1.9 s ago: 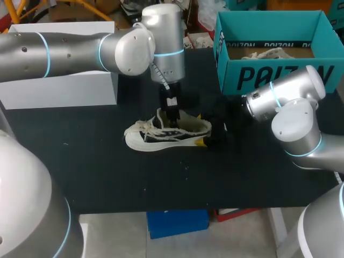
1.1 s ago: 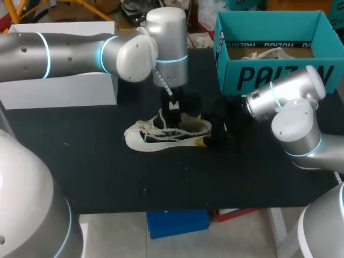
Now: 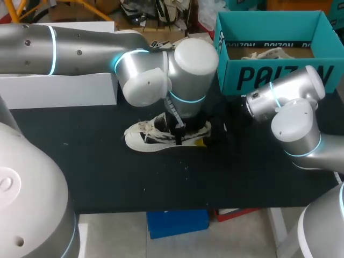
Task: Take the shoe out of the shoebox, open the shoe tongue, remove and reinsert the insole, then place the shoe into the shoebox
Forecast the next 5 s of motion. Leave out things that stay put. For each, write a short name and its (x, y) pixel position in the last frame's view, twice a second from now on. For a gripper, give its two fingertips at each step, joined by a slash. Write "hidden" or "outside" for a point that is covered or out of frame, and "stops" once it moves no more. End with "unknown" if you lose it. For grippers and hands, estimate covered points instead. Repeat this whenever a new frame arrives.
blue and white insole: hidden hidden hidden hidden (171, 131) (173, 128) (176, 129) (178, 130) (180, 130) (183, 128) (187, 120)
robot's left gripper: (171, 139)/(172, 143) (171, 134)/(172, 139) (169, 131)/(170, 136) (170, 133)/(170, 134) (169, 126)/(169, 127) (172, 124)/(172, 125) (178, 121)/(179, 129) (182, 121)/(183, 132) (192, 121)/(193, 130) (198, 126)/(198, 128) (197, 122)/(197, 124)

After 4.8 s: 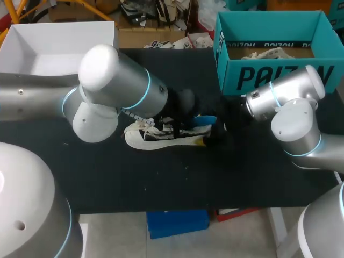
blue and white insole: (185, 125) (191, 112) (193, 100) (191, 91) (190, 82) (188, 60) (188, 54) (187, 49) (186, 45) stops
robot's left gripper: (196, 123)/(196, 125) (202, 111)/(202, 113) (203, 85)/(203, 87) (198, 79)/(197, 80) (195, 67)/(195, 68) (188, 41)/(187, 42) (183, 23)/(183, 23) stops
robot's right gripper: (194, 143)/(193, 126) (194, 143)/(193, 126) (194, 143)/(193, 126) (194, 143)/(193, 126) (194, 143)/(193, 126) (194, 143)/(193, 126) (194, 143)/(193, 126) (194, 143)/(193, 126) (196, 146)/(195, 127) (202, 139)/(200, 119) (202, 138)/(201, 117)

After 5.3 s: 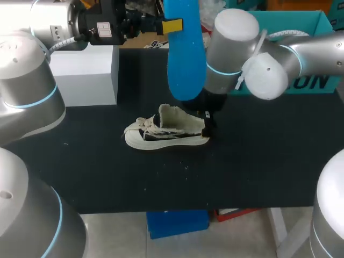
robot's right gripper: (202, 137)/(200, 117) (198, 137)/(196, 116) (194, 138)/(191, 117) (190, 136)/(188, 115) (195, 137)/(192, 115) (196, 138)/(194, 117) (198, 142)/(195, 121) (198, 143)/(195, 123) (202, 139)/(199, 119) (199, 128)/(197, 108) (190, 127)/(189, 106)

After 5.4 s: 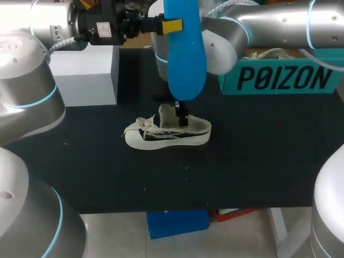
black and white canvas sneaker: (168, 130) (168, 130) (168, 127) (168, 120) (174, 116) (181, 112) (187, 111) (190, 113) (190, 114) stops
robot's right gripper: (183, 127)/(182, 107) (177, 128)/(175, 114) (176, 121)/(176, 120) (175, 118)/(175, 118) (192, 98)/(192, 97) (195, 100)/(196, 100) (198, 111)/(198, 111) (196, 116)/(196, 116) (194, 118)/(195, 118) (200, 120)/(200, 120) (201, 118)/(202, 118)

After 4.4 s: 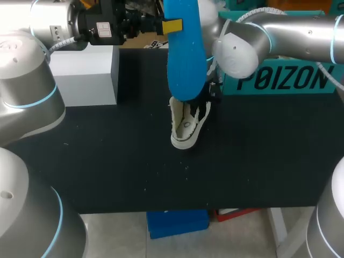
blue and white insole: (186, 45) (186, 45) (186, 45) (186, 45) (186, 45) (186, 45) (186, 45) (186, 45) (188, 62) (185, 85) (180, 92)
robot's left gripper: (182, 23)/(182, 24) (182, 23)/(182, 24) (182, 23)/(182, 24) (182, 23)/(182, 24) (182, 23)/(182, 24) (182, 23)/(182, 24) (182, 23)/(182, 24) (182, 23)/(182, 24) (188, 46)/(188, 48) (182, 82)/(181, 85) (182, 84)/(181, 87)
robot's right gripper: (198, 119)/(198, 119) (202, 119)/(203, 119) (199, 119)/(204, 119) (191, 102)/(215, 109) (198, 97)/(220, 106) (205, 86)/(223, 99) (213, 80)/(224, 96) (215, 79)/(221, 94) stops

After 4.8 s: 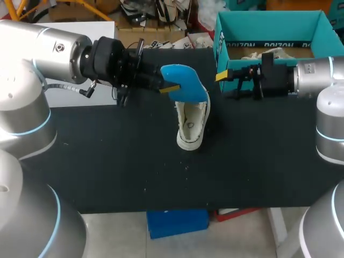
blue and white insole: (184, 84) (173, 104) (162, 124) (154, 141) (156, 146) (159, 144) (172, 130) (186, 112) (190, 104) stops
robot's left gripper: (181, 80)/(181, 82) (169, 101)/(168, 104) (152, 135)/(152, 137) (151, 150)/(151, 152) (152, 162)/(152, 164) (155, 164)/(155, 164) (169, 148)/(169, 149) (184, 128)/(184, 129) (188, 120)/(188, 121) stops
robot's right gripper: (216, 79)/(221, 93) (216, 79)/(222, 93) (216, 78)/(221, 93) (216, 79)/(221, 93) (216, 79)/(221, 93) (216, 79)/(221, 93) (216, 79)/(221, 93) (216, 78)/(221, 93) (216, 78)/(221, 93) (207, 81)/(212, 95) (193, 85)/(198, 101)

